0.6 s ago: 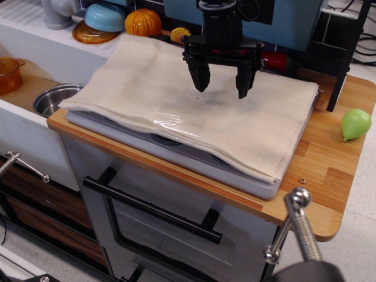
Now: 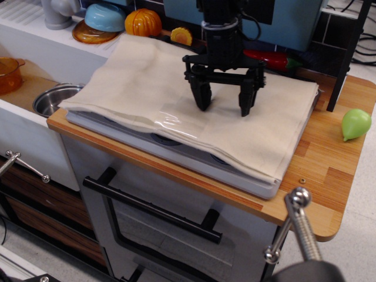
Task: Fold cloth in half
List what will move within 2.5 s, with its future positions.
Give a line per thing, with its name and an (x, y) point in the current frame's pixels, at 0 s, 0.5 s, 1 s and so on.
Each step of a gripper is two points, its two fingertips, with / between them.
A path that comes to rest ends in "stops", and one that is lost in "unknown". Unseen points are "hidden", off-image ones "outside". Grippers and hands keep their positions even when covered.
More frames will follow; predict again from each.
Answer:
cream cloth: (197, 101) (197, 101) (197, 101) (197, 101) (195, 102) (194, 93)
black robot gripper: (204, 110)/(244, 116) (234, 112)/(276, 121) (264, 113)/(307, 127) (264, 114)/(294, 125) (263, 115)/(276, 117) (219, 43)/(234, 47)

